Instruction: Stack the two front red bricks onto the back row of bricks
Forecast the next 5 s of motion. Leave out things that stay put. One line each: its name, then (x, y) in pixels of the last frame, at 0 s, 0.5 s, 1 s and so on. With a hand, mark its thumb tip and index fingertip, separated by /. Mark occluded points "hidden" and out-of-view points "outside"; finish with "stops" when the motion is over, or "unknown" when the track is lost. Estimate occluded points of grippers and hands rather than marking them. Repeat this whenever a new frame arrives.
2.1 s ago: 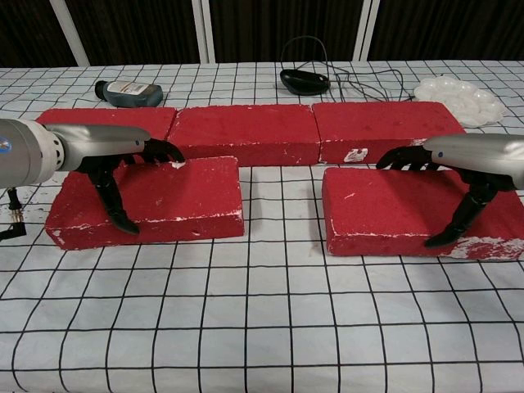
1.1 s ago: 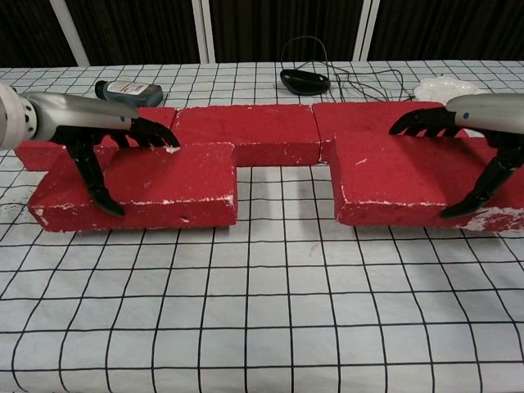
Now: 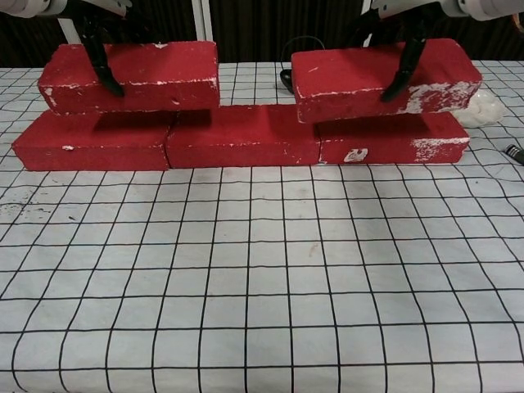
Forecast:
red brick with chipped edges: (133, 78) (157, 93) (159, 100) (160, 102) (157, 101) (155, 103) (151, 104) (151, 104) (156, 107) (157, 110) (159, 110)
red brick with large white patch: (383, 82) (352, 97) (335, 99) (328, 101) (322, 105) (319, 104) (323, 103) (324, 102) (323, 105) stops
left robot hand: (122, 95)/(164, 44) (147, 109)/(186, 60) (149, 116)/(191, 67) (151, 117)/(193, 69) (148, 117)/(191, 69) (146, 119)/(187, 71) (142, 120)/(183, 72) (142, 120)/(183, 71) (147, 123)/(188, 75) stops
right robot hand: (382, 100)/(341, 46) (349, 112)/(314, 67) (331, 115)/(299, 67) (323, 117)/(292, 70) (317, 120)/(282, 74) (314, 120)/(282, 73) (318, 119)/(283, 73) (319, 118)/(284, 72) (319, 120)/(282, 74) stops

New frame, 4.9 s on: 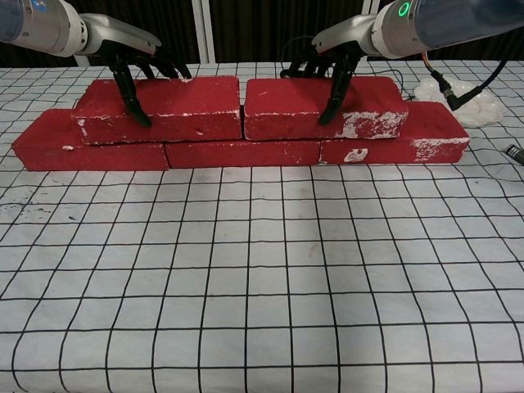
right robot hand: (320, 124)/(282, 76) (320, 123)/(282, 75) (321, 121)/(282, 75) (322, 123)/(282, 75) (324, 125)/(282, 75) (325, 123)/(286, 74) (323, 120)/(291, 72) (325, 107)/(300, 58) (346, 84)/(318, 22) (359, 80)/(333, 20) (365, 82)/(343, 23)

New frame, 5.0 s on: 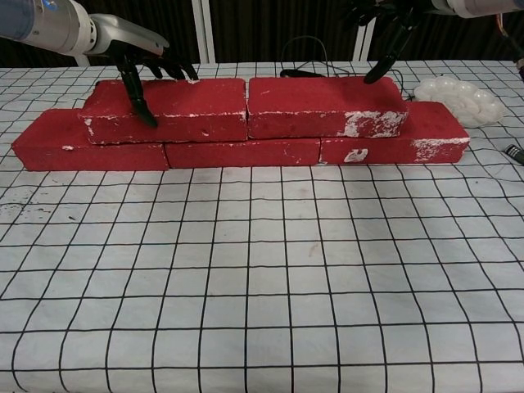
left robot hand: (156, 126)/(197, 80) (157, 128)/(198, 83) (153, 128)/(197, 82) (150, 127)/(196, 82) (142, 127)/(189, 82) (133, 128)/(180, 83) (127, 126)/(174, 81) (115, 120)/(164, 73) (63, 103)/(118, 50) (0, 120)/(63, 79) (1, 148)/(62, 105)
right robot hand: (365, 82)/(343, 24) (368, 83)/(345, 27) (371, 83)/(347, 27) (373, 85)/(350, 29) (375, 86)/(352, 33) (376, 87)/(355, 36) (377, 89)/(356, 37) (379, 89)/(357, 38) (382, 90)/(358, 34) (388, 91)/(360, 28) (392, 93)/(364, 29)

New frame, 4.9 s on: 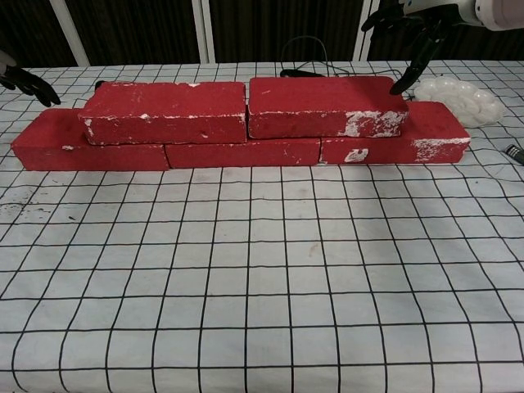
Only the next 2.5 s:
left robot hand: (0, 145)/(59, 103) (6, 155)/(72, 109) (12, 162)/(82, 113) (18, 164)/(88, 113) (8, 137)/(68, 92) outside
right robot hand: (391, 93)/(363, 29) (395, 93)/(367, 29) (401, 92)/(375, 29) (405, 90)/(382, 27) (407, 89)/(383, 26) (458, 83)/(438, 17)

